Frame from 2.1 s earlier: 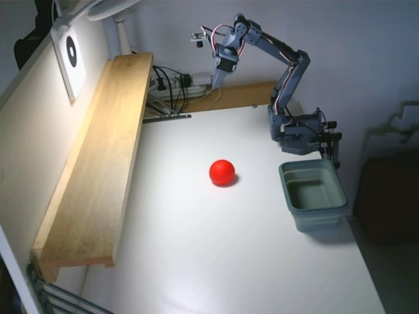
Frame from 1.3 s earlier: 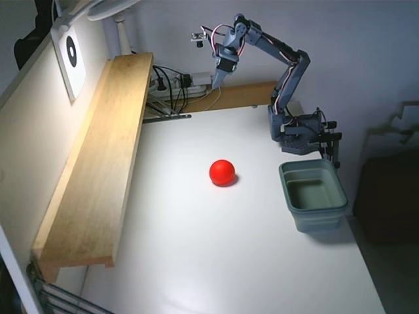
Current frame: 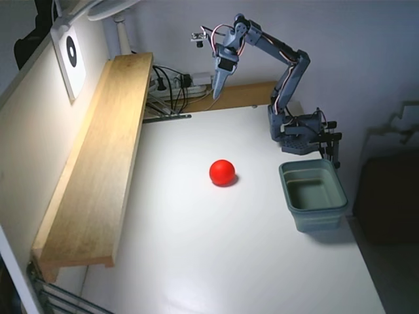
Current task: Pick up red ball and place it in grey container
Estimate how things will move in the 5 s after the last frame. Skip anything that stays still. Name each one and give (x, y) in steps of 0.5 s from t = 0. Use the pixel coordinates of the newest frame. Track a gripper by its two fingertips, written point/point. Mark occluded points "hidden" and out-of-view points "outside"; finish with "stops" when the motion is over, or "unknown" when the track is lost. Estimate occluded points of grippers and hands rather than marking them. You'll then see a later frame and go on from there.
gripper: (213, 88)/(212, 100) (216, 98)/(225, 111) (221, 104)/(235, 115) (228, 116)/(242, 128) (229, 126)/(243, 138) (229, 128)/(242, 140) (224, 134)/(237, 147) (211, 144)/(224, 157) (205, 148)/(218, 162) (207, 156)/(219, 170) (208, 165)/(220, 179)

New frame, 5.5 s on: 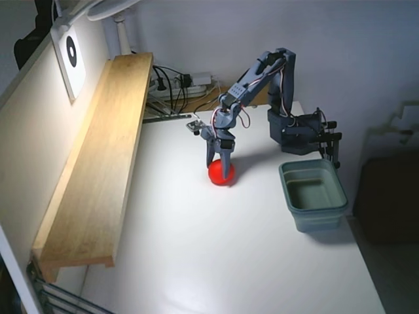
red ball: (221, 172) (221, 168) (221, 165) (218, 149) (213, 124) (239, 130) (266, 136) (291, 139) (303, 156) (307, 184) (312, 206)
gripper: (208, 169)/(221, 183) (207, 170)/(215, 180) (208, 168)/(217, 178) (206, 149)/(214, 158) (201, 125)/(210, 133) (208, 127)/(219, 135) (244, 141)/(264, 146) (289, 146)/(313, 146) (290, 154)/(314, 154) (290, 151)/(326, 151) (290, 151)/(326, 151)

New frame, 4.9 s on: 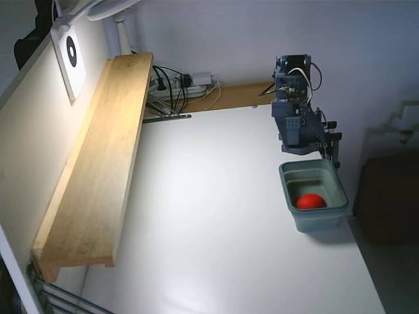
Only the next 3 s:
red ball: (311, 206) (314, 205) (317, 204) stops
gripper: (290, 151)/(326, 151) (278, 151)/(311, 152) (246, 140)/(270, 145) (219, 124)/(230, 129) (210, 106)/(212, 109) (210, 94)/(210, 95) (212, 89)/(212, 89)

